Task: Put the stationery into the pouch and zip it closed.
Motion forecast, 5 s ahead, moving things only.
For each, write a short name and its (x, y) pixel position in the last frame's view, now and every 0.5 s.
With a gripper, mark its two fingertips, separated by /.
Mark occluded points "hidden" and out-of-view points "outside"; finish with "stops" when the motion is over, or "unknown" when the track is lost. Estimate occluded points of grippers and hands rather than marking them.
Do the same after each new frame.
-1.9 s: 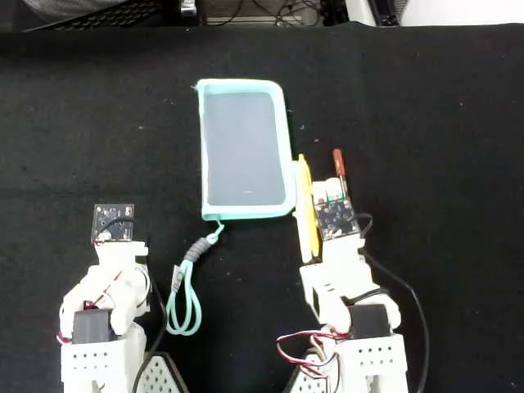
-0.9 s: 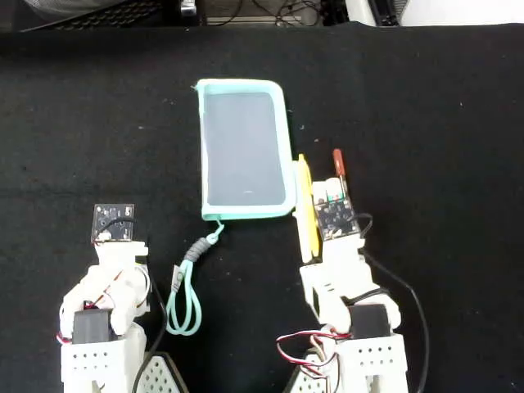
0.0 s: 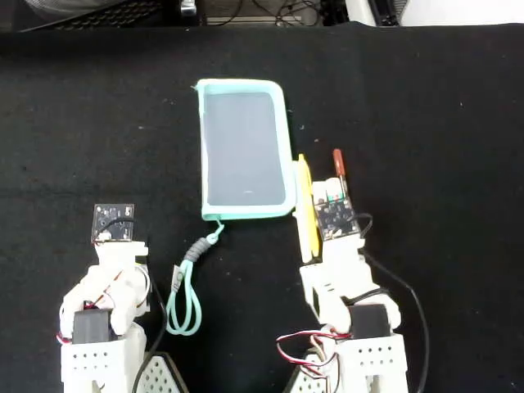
left gripper: (125, 251)/(133, 251) (125, 251)/(133, 251) (125, 251)/(133, 251) (125, 251)/(133, 251) (125, 251)/(133, 251) (125, 251)/(133, 251) (125, 251)/(133, 251) (125, 251)/(133, 251) (125, 251)/(133, 251) (125, 251)/(133, 251) (136, 216)/(144, 216)
right gripper: (322, 249)/(330, 247) (316, 249)/(325, 247) (302, 248)/(313, 244) (237, 232)/(264, 221) (223, 214)/(249, 203) (218, 211)/(242, 207) (221, 218)/(237, 214) (227, 221)/(237, 217) (231, 222)/(238, 219) (231, 221)/(237, 217) (224, 208)/(230, 204)

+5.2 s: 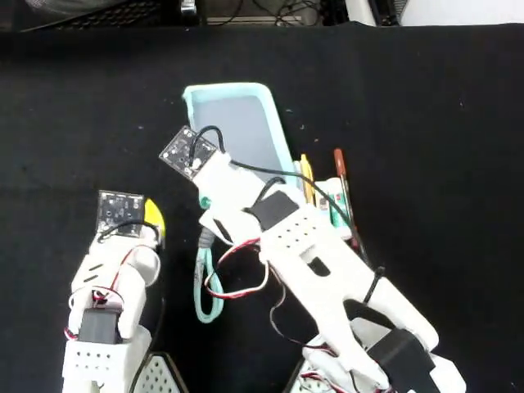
mint green mesh pouch: (242, 144) (242, 145) (242, 147) (241, 155) (245, 150) (247, 141) (245, 137) (243, 136) (242, 138) (244, 147) (244, 146)
left gripper: (141, 199)/(149, 198) (154, 207)/(191, 208) (160, 206)/(204, 204) (161, 212)/(204, 210) (160, 215)/(204, 212) (145, 211)/(190, 207) (135, 210)/(180, 205) (135, 210)/(180, 205) (135, 210)/(180, 205) (135, 210)/(180, 205) (140, 210)/(186, 205)
right gripper: (220, 201)/(227, 197) (221, 200)/(228, 196) (223, 199)/(229, 195) (218, 211)/(225, 207) (225, 204)/(232, 200) (230, 203)/(237, 199) (230, 206)/(238, 201) (230, 207)/(239, 201) (230, 209)/(241, 203) (235, 219)/(245, 212) (238, 212)/(244, 208)

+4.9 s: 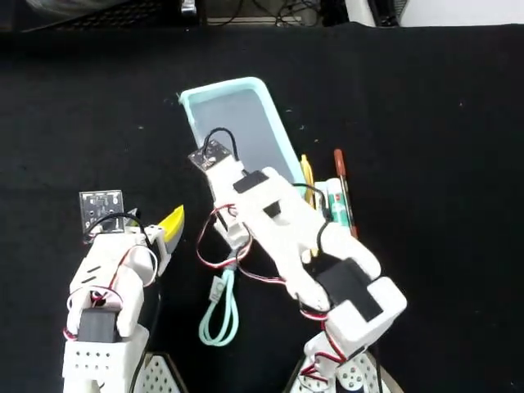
mint green mesh pouch: (244, 147) (243, 142) (242, 147) (239, 150) (235, 149) (234, 150) (235, 151) (232, 151) (211, 154) (177, 162) (143, 166)
left gripper: (138, 210)/(183, 205) (152, 210)/(196, 207) (169, 195)/(215, 197) (172, 193)/(215, 201) (164, 199)/(208, 203) (161, 205)/(207, 207) (162, 207)/(208, 214) (164, 206)/(200, 212) (147, 202)/(164, 202) (110, 194)/(117, 192) (81, 176)/(88, 175)
right gripper: (240, 214)/(246, 210) (230, 201)/(237, 196) (225, 204)/(232, 200) (222, 210)/(228, 206) (221, 210)/(227, 206) (220, 210)/(227, 206) (220, 210)/(227, 206) (220, 212)/(227, 207) (222, 210)/(229, 206) (244, 200)/(263, 189) (247, 184)/(274, 167)

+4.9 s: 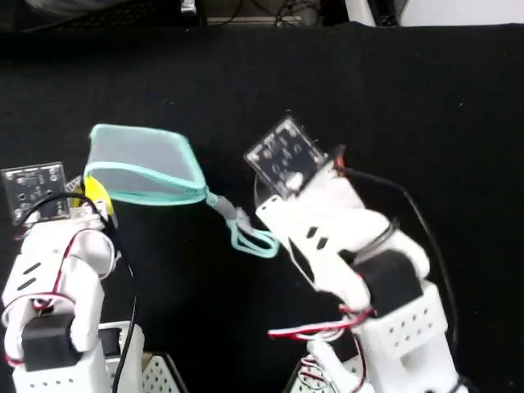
mint green mesh pouch: (144, 165) (141, 169) (140, 169) (145, 177) (149, 185) (150, 192) (151, 196) (149, 199) (146, 200) (157, 198) (171, 193)
left gripper: (82, 176)/(88, 175) (78, 174)/(85, 173) (78, 174)/(85, 173) (80, 178)/(87, 176) (83, 185)/(101, 181) (85, 192)/(120, 186) (87, 194)/(122, 190) (78, 196)/(123, 192) (80, 191)/(116, 188) (99, 194)/(114, 192) (112, 195)/(120, 195)
right gripper: (257, 177)/(286, 161) (206, 214)/(227, 189) (190, 212)/(209, 188) (200, 198)/(212, 186) (209, 193)/(216, 187) (212, 197)/(219, 193) (212, 200)/(218, 195) (210, 203)/(217, 198) (208, 205)/(215, 200) (217, 203)/(225, 197) (243, 216)/(265, 196)

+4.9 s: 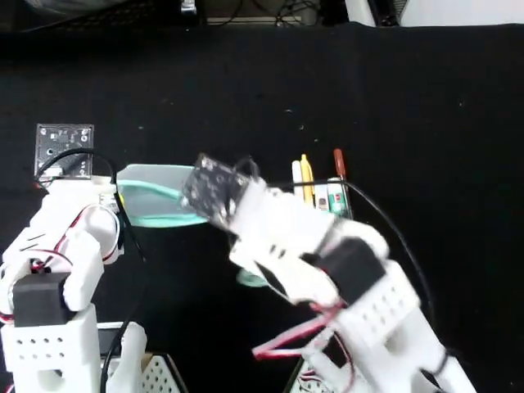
mint green mesh pouch: (170, 195) (173, 184) stops
white and lavender pen: (301, 212) (301, 212) (301, 212) (304, 215) (306, 218) (311, 264) (316, 257) hidden (251, 225) (217, 223) (183, 217)
left gripper: (110, 194)/(118, 194) (120, 197)/(127, 197) stops
right gripper: (229, 221)/(250, 200) (298, 195)/(325, 182) (297, 165)/(324, 156) (295, 169)/(318, 161) (292, 174)/(311, 167) (283, 210)/(300, 201) (289, 213)/(300, 207) (291, 193)/(302, 187) (240, 212)/(251, 199) (196, 224)/(208, 208) (170, 227)/(182, 209)

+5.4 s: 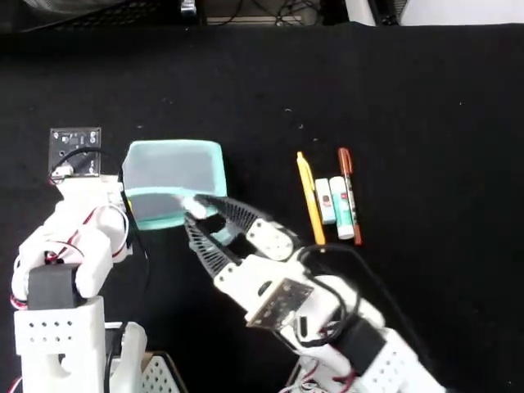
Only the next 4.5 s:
mint green mesh pouch: (173, 183) (165, 182) (157, 170) (166, 164) (166, 170) (167, 167) (169, 169) stops
white and lavender pen: (185, 202) (158, 177) (157, 157) (151, 160) (151, 166) (152, 164) (154, 165) stops
yellow pen: (311, 201) (311, 201) (311, 201) (311, 201) (311, 201) (311, 201) (305, 198) (291, 177) (242, 160) (184, 147)
left gripper: (118, 198)/(125, 198) (106, 184)/(113, 183) (92, 164)/(100, 163) (107, 144)/(115, 144) (107, 152)/(115, 152) (109, 149)/(116, 149) (111, 151)/(119, 151) stops
right gripper: (186, 211)/(195, 196) (219, 178)/(241, 156) (314, 139)/(348, 134) (312, 153)/(342, 148) (305, 153)/(331, 146) (301, 164)/(316, 160) (294, 154)/(304, 151) (274, 132)/(290, 124) (225, 126)/(241, 114) (169, 125)/(183, 110)

